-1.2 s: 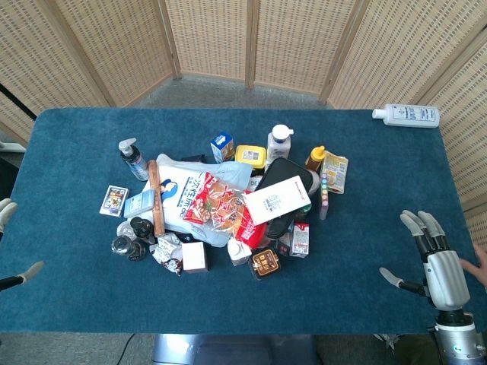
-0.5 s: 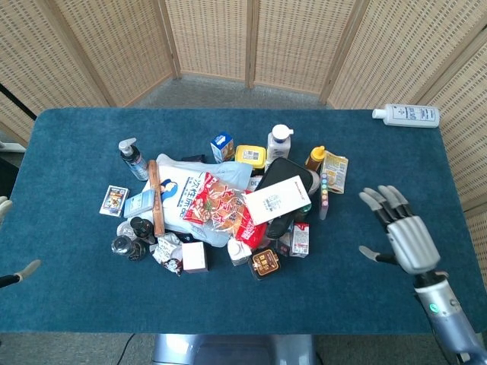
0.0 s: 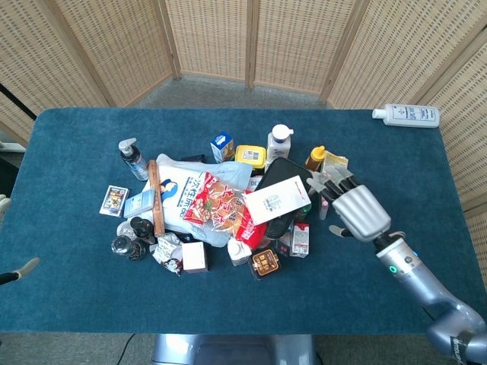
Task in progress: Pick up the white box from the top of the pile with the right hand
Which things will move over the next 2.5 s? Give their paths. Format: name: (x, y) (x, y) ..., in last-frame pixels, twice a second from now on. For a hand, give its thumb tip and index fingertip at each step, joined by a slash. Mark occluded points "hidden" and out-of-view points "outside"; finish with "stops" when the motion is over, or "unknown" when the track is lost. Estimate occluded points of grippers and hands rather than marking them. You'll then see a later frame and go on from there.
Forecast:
white box with printed text: (277, 200) (277, 200) (277, 200) (277, 200) (291, 205) (305, 203)
red snack bag: (226, 210) (226, 210) (226, 210) (226, 210) (235, 213) (239, 212)
right robot hand: (330, 227)/(307, 180) (302, 230)/(270, 186) (281, 229)/(247, 189) (270, 231)/(237, 190) (274, 230)/(253, 198) (286, 228)/(265, 193)

